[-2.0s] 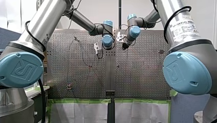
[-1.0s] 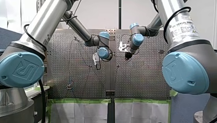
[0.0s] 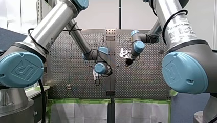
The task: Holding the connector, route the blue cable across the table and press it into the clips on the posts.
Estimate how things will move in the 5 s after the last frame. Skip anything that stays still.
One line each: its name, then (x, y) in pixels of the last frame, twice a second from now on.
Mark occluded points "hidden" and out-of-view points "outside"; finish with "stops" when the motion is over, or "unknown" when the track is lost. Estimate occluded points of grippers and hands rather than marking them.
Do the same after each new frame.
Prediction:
robot's left gripper: (111, 71) (113, 70) (113, 67) (112, 68) (111, 66) (111, 68) (112, 66) (115, 61) (121, 60) (127, 59) (127, 63)
robot's right gripper: (127, 64) (129, 64) (130, 66) (132, 64) (135, 64) (136, 63) (136, 64) (136, 64) (138, 62) (139, 60) (139, 60)

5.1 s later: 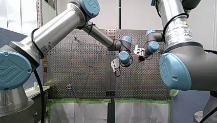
blue cable with connector: (93, 60) (93, 61) (93, 61) (93, 61) (93, 61) (94, 60) (94, 59) (95, 58) stops
robot's left gripper: (127, 63) (126, 61) (127, 66) (127, 67) (126, 65) (127, 61) (124, 51) (126, 48) (128, 44) (127, 42) (126, 41)
robot's right gripper: (139, 60) (139, 60) (139, 60) (139, 60) (139, 59) (138, 51) (138, 45) (138, 40) (138, 37) stops

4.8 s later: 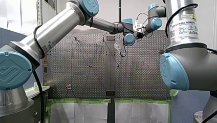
robot's left gripper: (126, 41) (125, 43) (124, 43) (125, 44) (128, 45) (128, 42) (123, 37) (119, 34) (117, 28) (116, 34) (115, 40)

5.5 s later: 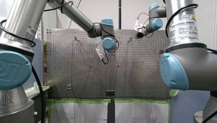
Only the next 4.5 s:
robot's left gripper: (113, 45) (111, 50) (109, 55) (106, 59) (102, 63) (98, 67) stops

